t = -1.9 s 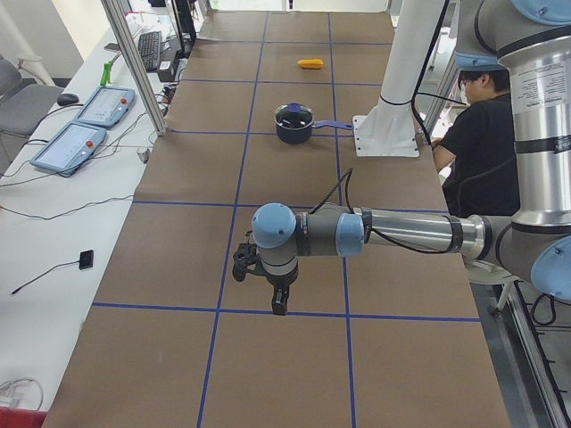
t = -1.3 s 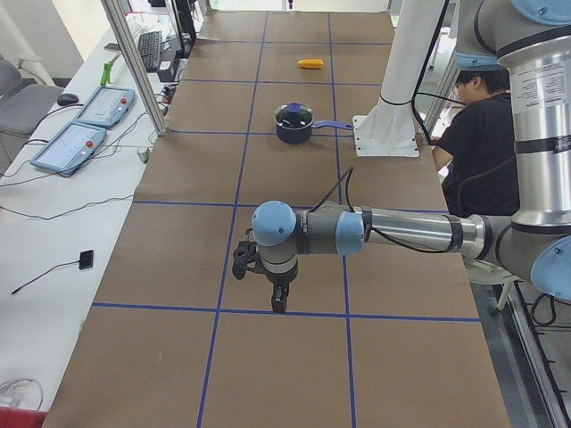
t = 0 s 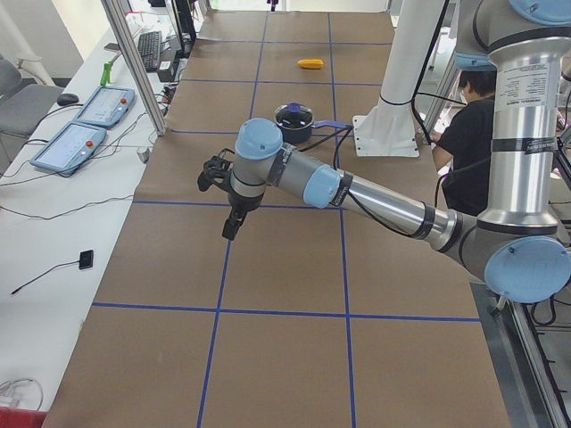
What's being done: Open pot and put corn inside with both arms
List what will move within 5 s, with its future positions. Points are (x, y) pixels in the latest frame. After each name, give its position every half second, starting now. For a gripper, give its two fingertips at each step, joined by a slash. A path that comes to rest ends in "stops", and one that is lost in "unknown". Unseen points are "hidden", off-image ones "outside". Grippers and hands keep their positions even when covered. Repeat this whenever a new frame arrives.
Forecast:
glass lid with blue knob: (294, 114) (294, 114) (294, 114) (294, 114) (294, 114) (294, 114) (293, 113) (292, 111) (291, 109) (288, 139) (284, 182)
robot's left gripper: (231, 237)/(246, 211) (241, 188)/(249, 165) (265, 143)/(268, 124) (283, 118)/(281, 102) (288, 112)/(284, 98) (296, 114)/(293, 101) (297, 117)/(294, 106) (296, 116)/(294, 106) (295, 107)/(293, 98) (281, 133)/(283, 122) (270, 184)/(277, 172)

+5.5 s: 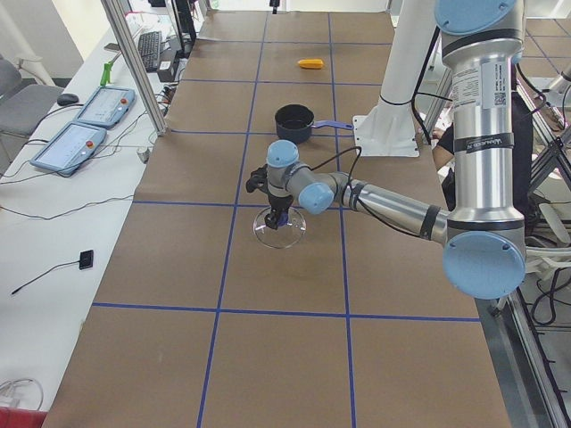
glass lid with blue knob: (279, 226) (278, 235) (277, 244) (277, 250) stops
robot's left gripper: (275, 227)/(285, 214) (272, 245)/(282, 231) (272, 251)/(281, 237) (268, 248)/(281, 230) (246, 253)/(261, 233) (234, 291)/(252, 264) (240, 302)/(256, 272) stops
robot's right gripper: (275, 16)/(272, 9) (276, 16)/(273, 9) (276, 16)/(273, 9) (276, 16)/(273, 9) (275, 16)/(272, 9) (275, 16)/(273, 9) (285, 28)/(285, 21) (299, 50)/(300, 41) (310, 67)/(310, 57) (313, 70)/(312, 64) (309, 67)/(309, 63)

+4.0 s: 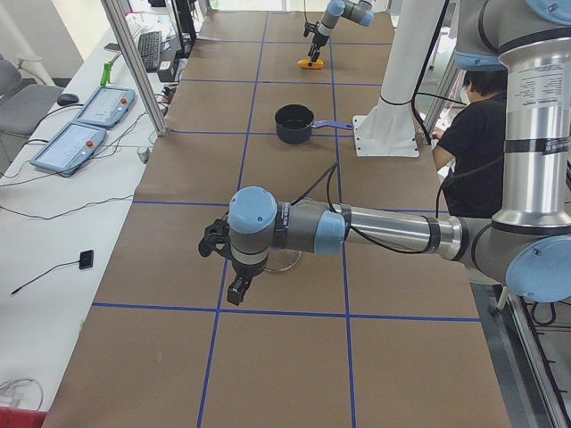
yellow corn cob: (310, 63) (305, 62) (301, 60) (295, 64) (290, 79) (284, 94) (294, 119) (296, 126) stops
robot's left gripper: (239, 299)/(256, 269) (240, 300)/(257, 270) (241, 302)/(258, 272) (249, 307)/(264, 276) (251, 308)/(266, 277) (253, 309)/(267, 278) (253, 309)/(268, 278) (253, 309)/(268, 278) (253, 310)/(268, 279) (264, 321)/(276, 289) (268, 320)/(281, 288)
robot's right gripper: (311, 67)/(310, 58) (313, 70)/(312, 64) (309, 67)/(309, 63) (293, 66)/(293, 63) (278, 77)/(279, 73) (285, 100)/(285, 96) (295, 119)/(295, 111) (285, 112)/(286, 100) (256, 76)/(254, 65) (254, 37)/(251, 28) (278, 16)/(275, 7)

